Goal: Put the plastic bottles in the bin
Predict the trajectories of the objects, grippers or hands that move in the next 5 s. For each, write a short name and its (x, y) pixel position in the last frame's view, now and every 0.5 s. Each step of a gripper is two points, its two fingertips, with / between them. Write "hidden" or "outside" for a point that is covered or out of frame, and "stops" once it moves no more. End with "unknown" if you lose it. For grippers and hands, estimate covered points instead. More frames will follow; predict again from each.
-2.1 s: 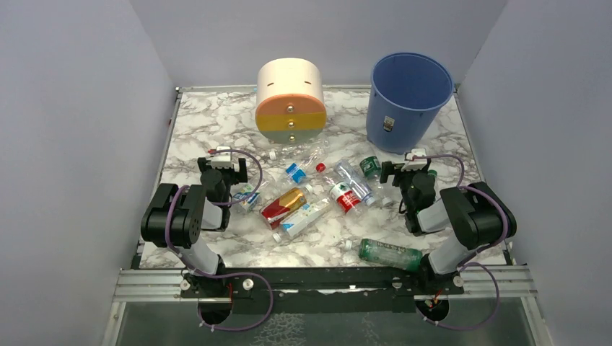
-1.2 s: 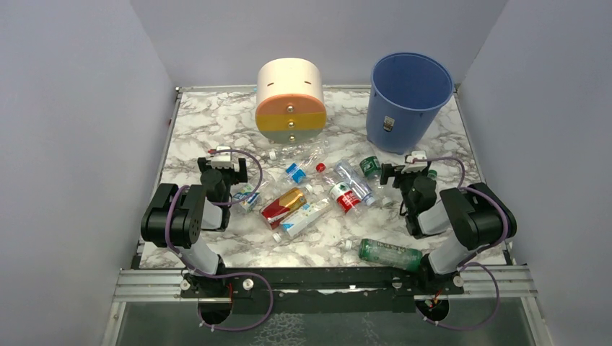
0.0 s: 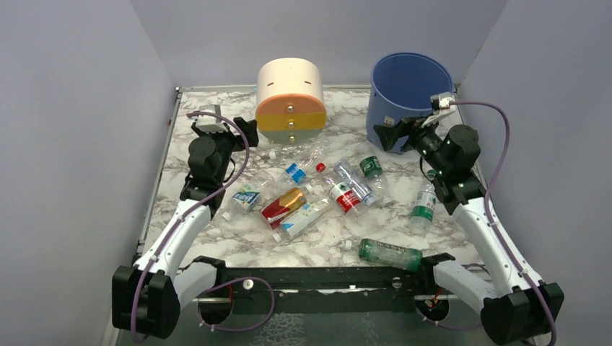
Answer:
clear bottle with dark green label: (374, 175) (374, 175) (374, 175) (374, 175) (374, 175) (374, 175) (373, 175) (369, 174) (366, 172) (366, 169) (365, 149)
robot's left gripper: (228, 122)/(255, 120) (245, 119)/(270, 119) (248, 140)/(271, 137) (273, 177)/(293, 176) (294, 169)/(315, 170) (307, 178)/(329, 180) (310, 185)/(331, 189) (305, 189)/(327, 193) stops
robot's right gripper: (376, 125)/(400, 118) (380, 135)/(403, 134) (375, 149)/(397, 152) (368, 167)/(389, 169) (367, 176)/(386, 179) (370, 172)/(388, 175) (366, 168)/(384, 171) (360, 168)/(379, 170) (357, 166)/(369, 166) (361, 166)/(372, 165) (361, 142)/(373, 142)

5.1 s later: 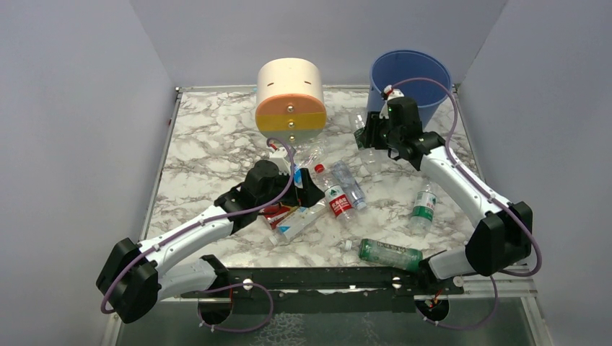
clear bottle with dark green label: (365, 143) (360, 115) (357, 89) (359, 64) (391, 47) (405, 51) (400, 74) (414, 95) hidden hidden (417, 99)
robot's left gripper: (303, 190)/(325, 194) (302, 192)/(324, 196) (299, 197)/(321, 201) (299, 197)/(320, 201) (296, 198)/(318, 202) (295, 197)/(317, 201) (292, 195)/(315, 199) (279, 182)/(305, 186) (269, 178)/(297, 182) (269, 177)/(297, 181) (266, 185)/(293, 188)
robot's right gripper: (361, 138)/(372, 138) (357, 111)/(369, 110) (352, 85)/(364, 84) (354, 59)/(366, 58) (392, 38)/(404, 40) (401, 44)/(414, 46) (392, 50)/(413, 54) (391, 59)/(412, 64) (379, 90)/(399, 93) (345, 121)/(364, 120) (333, 141)/(351, 138)

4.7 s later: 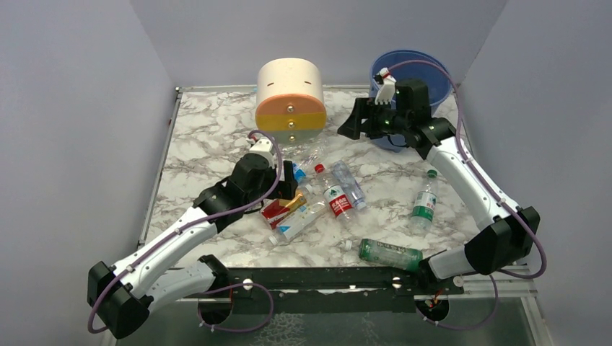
robot's left gripper: (269, 179)/(296, 183) (265, 190)/(292, 192) (265, 192)/(292, 195) (266, 187)/(292, 191) (269, 182)/(295, 185) (278, 171)/(304, 176) (282, 171)/(307, 176) (284, 171)/(309, 176) (285, 170)/(310, 175) (287, 170)/(311, 175) (287, 175)/(309, 179)
robot's right gripper: (339, 130)/(357, 128) (329, 150)/(345, 147) (322, 159)/(340, 156) (325, 155)/(344, 153) (327, 157)/(347, 156) (329, 160)/(349, 160) (330, 164)/(350, 163) stops

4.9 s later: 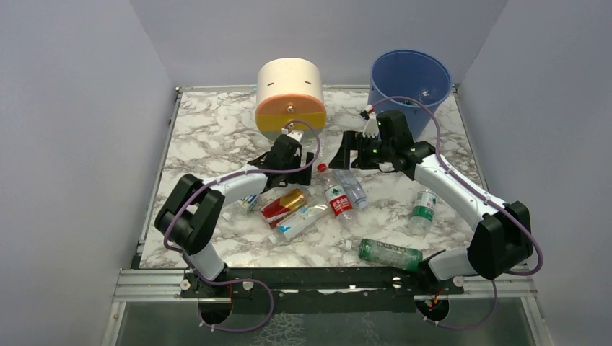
clear bottle with blue label: (301, 168) (301, 166) (301, 164) (300, 162) (299, 165) (304, 168) (309, 171) (315, 174) stops
robot's left gripper: (287, 172)/(310, 177) (288, 178)/(306, 182) (288, 173)/(305, 176) (286, 169)/(303, 172) (287, 173)/(305, 176) (293, 179)/(309, 181) (303, 184)/(318, 185) (307, 183)/(321, 184) stops
robot's right gripper: (330, 165)/(350, 165) (330, 165)/(349, 165) (329, 165)/(349, 166) (329, 165)/(349, 165) (328, 163)/(347, 164) (326, 158)/(342, 156) (323, 152)/(337, 149) (320, 152)/(334, 152) (316, 153)/(330, 153) (312, 155)/(325, 155) (313, 154)/(322, 155)

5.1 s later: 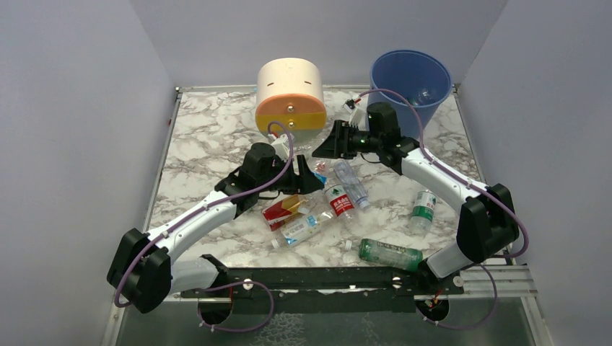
clear bottle with blue label: (319, 174) (320, 174) (321, 176) (322, 180) (321, 159) (319, 141) (340, 106) (383, 68) (403, 59) (424, 50) (422, 56)
robot's left gripper: (311, 184)/(324, 185) (310, 184)/(326, 185) (309, 182)/(327, 185) (304, 177)/(323, 181) (295, 170)/(316, 174) (283, 162)/(306, 165) (282, 160)/(304, 162) (285, 161)/(307, 163) (285, 165)/(307, 167) stops
robot's right gripper: (313, 154)/(322, 155) (313, 154)/(321, 154) (314, 156)/(322, 157) (317, 158)/(325, 158) (318, 145)/(327, 145) (317, 123)/(327, 122) (343, 84)/(353, 84) (392, 48)/(402, 52) (430, 29)/(440, 36) (442, 28)/(452, 36) (440, 36)/(450, 44)

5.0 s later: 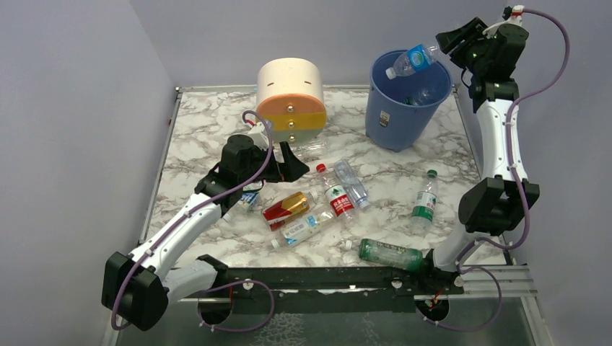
clear bottle with blue label: (422, 56) (419, 62) (399, 78) (391, 84) stops
robot's left gripper: (288, 166)/(309, 168) (290, 167)/(310, 168) (290, 168)/(310, 169) (291, 170)/(311, 172) (289, 185)/(309, 186) (290, 190)/(309, 191) (290, 191)/(309, 192) (289, 194)/(308, 194) (278, 202)/(300, 203) (280, 209)/(304, 212) (271, 213)/(297, 217)
robot's right gripper: (440, 36)/(450, 44) (435, 42)/(446, 50) (430, 43)/(444, 55) (401, 48)/(417, 59) (354, 81)/(372, 85) (332, 109)/(349, 111) (330, 110)/(347, 113) (330, 115)/(346, 119) (334, 129)/(349, 132) (337, 135)/(352, 138) (336, 137)/(351, 140)

